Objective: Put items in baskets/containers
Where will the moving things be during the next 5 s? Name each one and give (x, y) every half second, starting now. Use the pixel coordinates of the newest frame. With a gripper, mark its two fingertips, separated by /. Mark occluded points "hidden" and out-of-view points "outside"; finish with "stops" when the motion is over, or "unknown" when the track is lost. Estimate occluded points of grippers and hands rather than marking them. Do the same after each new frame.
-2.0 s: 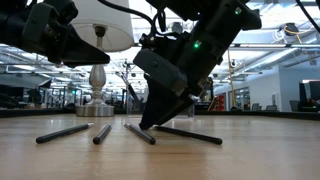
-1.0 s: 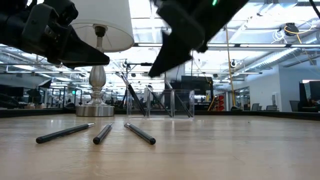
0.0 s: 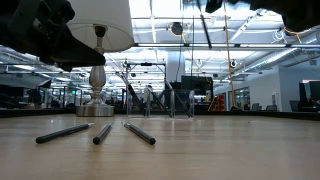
slim black makeup brush: (202, 15) (200, 27) (181, 26) (165, 32) (159, 67) (156, 91) (154, 96) stops
robot's right gripper: outside outside outside (155, 11)/(155, 11) (150, 56)/(150, 56) (147, 76)/(147, 76) (146, 67)/(148, 68) (162, 2)/(162, 6) (166, 58)/(166, 58) (156, 61)/(156, 61) (130, 67)/(130, 67)

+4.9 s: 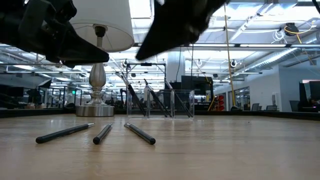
black angled makeup brush: (139, 134) (139, 134) (145, 131) (156, 127) (164, 118) (174, 71) (186, 13) (194, 3) (189, 5) (173, 7) (161, 6)
robot's left gripper: (109, 59)/(108, 57) (108, 60)/(107, 57) (108, 59)/(107, 57) (108, 60)/(107, 57) (108, 60)/(107, 57) (107, 58)/(106, 56) (117, 35)/(116, 32) (153, 6)/(154, 2) outside outside outside
robot's right gripper: (138, 59)/(138, 59) (122, 108)/(129, 108) (126, 128)/(140, 125) (138, 145)/(145, 141) (143, 147)/(143, 147) (135, 60)/(135, 60) outside outside outside outside outside

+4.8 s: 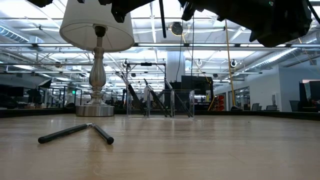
black angled makeup brush: (161, 5) (161, 7) (161, 8) (161, 8) (181, 28) (272, 121) (317, 132) hidden hidden (313, 132) (217, 6)
robot's left gripper: outside (160, 0)/outside outside outside (156, 0)/(156, 0) (145, 22)/(145, 22) (121, 42)/(119, 40) (123, 38)/(121, 36) (124, 40)/(122, 39) (122, 39)/(120, 37) (136, 15)/(135, 14)
robot's right gripper: outside outside outside outside outside outside (252, 54)/(247, 56) outside outside outside outside

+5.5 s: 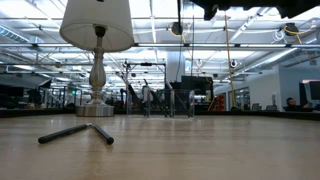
black angled makeup brush: (178, 2) (170, 1) (156, 4) (150, 7) (151, 10) (150, 12) (151, 12) (129, 11) (97, 13) (93, 29) (113, 30)
robot's left gripper: outside outside (155, 5)/outside outside outside outside outside outside outside (90, 15)/(90, 14) (116, 14)/(116, 13)
robot's right gripper: outside outside outside outside outside outside outside outside outside (174, 7)/(171, 10) (177, 17)/(175, 18)

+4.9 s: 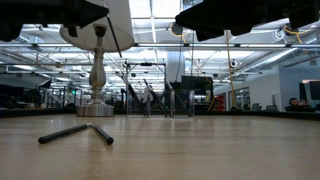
black angled makeup brush: (111, 27) (122, 44) (133, 61) (136, 72) (136, 80) (142, 85) (142, 84) (138, 89) (136, 93) stops
robot's left gripper: (109, 12)/(109, 12) (129, 34)/(129, 34) (138, 52)/(138, 52) (135, 59)/(135, 59) (135, 64)/(135, 64) (145, 71)/(146, 71) (143, 71)/(147, 70) (126, 9)/(131, 6) outside (74, 31)/(74, 31) (75, 21)/(75, 21)
robot's right gripper: (178, 16)/(176, 18) (177, 18)/(175, 19) (177, 20)/(176, 21) (177, 21)/(176, 22) (177, 21)/(176, 22) (177, 19)/(176, 21) (177, 21)/(176, 22) (178, 21)/(177, 22) (178, 22)/(177, 24) (180, 29)/(179, 30) (161, 17)/(161, 17)

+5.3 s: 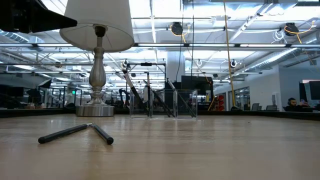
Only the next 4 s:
small black makeup brush: (102, 134) (102, 134) (102, 134) (106, 133) (130, 131) (146, 126) (153, 122) hidden (205, 9)
robot's left gripper: (76, 22)/(76, 22) (79, 23)/(79, 23) (86, 22)/(86, 22) stops
robot's right gripper: outside (71, 60)/(73, 61) (82, 93)/(102, 96) (93, 119)/(114, 117) (108, 136)/(120, 133) (117, 144)/(117, 144) (105, 86)/(105, 86) outside outside

